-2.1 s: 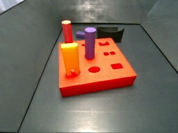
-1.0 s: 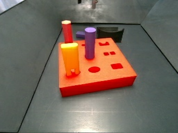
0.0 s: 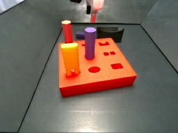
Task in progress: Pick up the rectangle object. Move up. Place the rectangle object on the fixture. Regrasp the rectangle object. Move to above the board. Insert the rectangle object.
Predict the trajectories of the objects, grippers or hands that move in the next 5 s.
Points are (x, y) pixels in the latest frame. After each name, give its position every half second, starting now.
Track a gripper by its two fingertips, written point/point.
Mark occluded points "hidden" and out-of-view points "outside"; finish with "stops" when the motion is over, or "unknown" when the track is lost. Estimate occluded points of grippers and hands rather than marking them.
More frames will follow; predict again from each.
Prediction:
purple rectangular block: (86, 35) (86, 35) (86, 35) (86, 35) (86, 35) (86, 35) (85, 35) (85, 34) (84, 27) (84, 20) (84, 8)
gripper: (94, 22)/(89, 15) (92, 28)/(92, 21) (84, 36)/(88, 28) (83, 41)/(88, 33) (81, 42)/(86, 34) (82, 40)/(85, 36) (83, 39)/(85, 36) (82, 38)/(84, 34) (82, 31)/(84, 28) (82, 23)/(85, 20) (82, 11)/(84, 9)

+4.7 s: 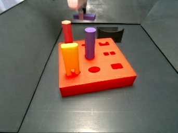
purple rectangular block: (85, 17) (84, 2) hidden hidden hidden (106, 0) (112, 2) (113, 2) (112, 3) (111, 12) (110, 26)
gripper: (82, 19)/(85, 16) (82, 7)/(84, 4) outside outside outside (114, 0)/(106, 0) (119, 3)/(110, 4) (118, 3)/(110, 4) (118, 3)/(109, 4) (115, 14)/(107, 14) (115, 28)/(107, 28)

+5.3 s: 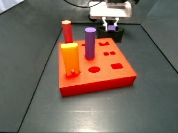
gripper: (115, 32)/(107, 32) (121, 26)/(104, 26) (124, 13)/(106, 12) (128, 3)/(107, 0) (128, 2)/outside (127, 2)/outside (126, 0)/outside outside outside (122, 5)/(103, 4) (118, 18)/(101, 18)

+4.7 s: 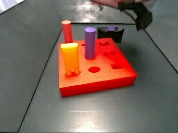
purple rectangular block: (110, 32) (110, 32) (112, 26) (114, 20) (119, 7) (124, 0) hidden hidden hidden hidden hidden
gripper: (120, 11)/(102, 10) (118, 23)/(101, 23) (117, 30)/(102, 30) (116, 25)/(108, 26) (123, 9)/(115, 10) outside outside outside outside outside outside

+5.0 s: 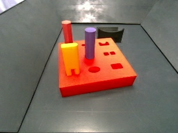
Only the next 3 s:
purple rectangular block: hidden (107, 5) (122, 36) (125, 46) (125, 50) (121, 55) (118, 59)
gripper: outside (117, 2)/(102, 2) (128, 33)/(114, 34) (131, 45)/(118, 47) (131, 50)/(119, 51) (127, 52)/(116, 54) (123, 61)/(112, 63)

